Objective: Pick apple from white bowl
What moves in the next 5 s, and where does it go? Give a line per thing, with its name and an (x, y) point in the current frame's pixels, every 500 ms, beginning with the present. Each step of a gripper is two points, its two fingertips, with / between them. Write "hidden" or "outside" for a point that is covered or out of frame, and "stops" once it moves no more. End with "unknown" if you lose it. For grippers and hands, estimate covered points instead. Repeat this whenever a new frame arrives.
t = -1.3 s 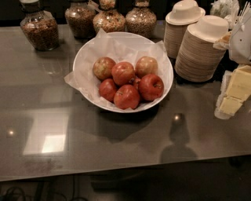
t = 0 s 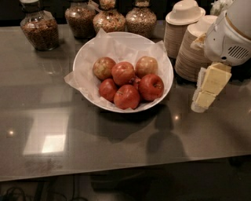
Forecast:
robot gripper: (197, 109)/(193, 46) (182, 105)/(183, 45) (162, 97)/(167, 40) (145, 86)/(148, 37) (134, 79)/(136, 38) (127, 78)/(129, 43) (122, 82)/(124, 49) (118, 84)/(119, 55) (117, 86)/(119, 60) (119, 85)/(120, 63) (120, 84)/(122, 64)

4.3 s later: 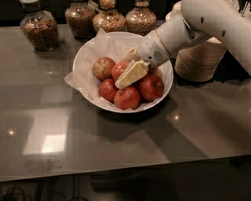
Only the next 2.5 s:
red apple: (123, 73) (123, 73) (123, 73) (125, 71) (129, 62) (130, 52)
robot gripper: (118, 85)/(120, 63) (119, 84)/(121, 64) (120, 84)/(122, 64) (121, 82)/(123, 62) (125, 73)/(126, 51) (128, 63)/(127, 39)

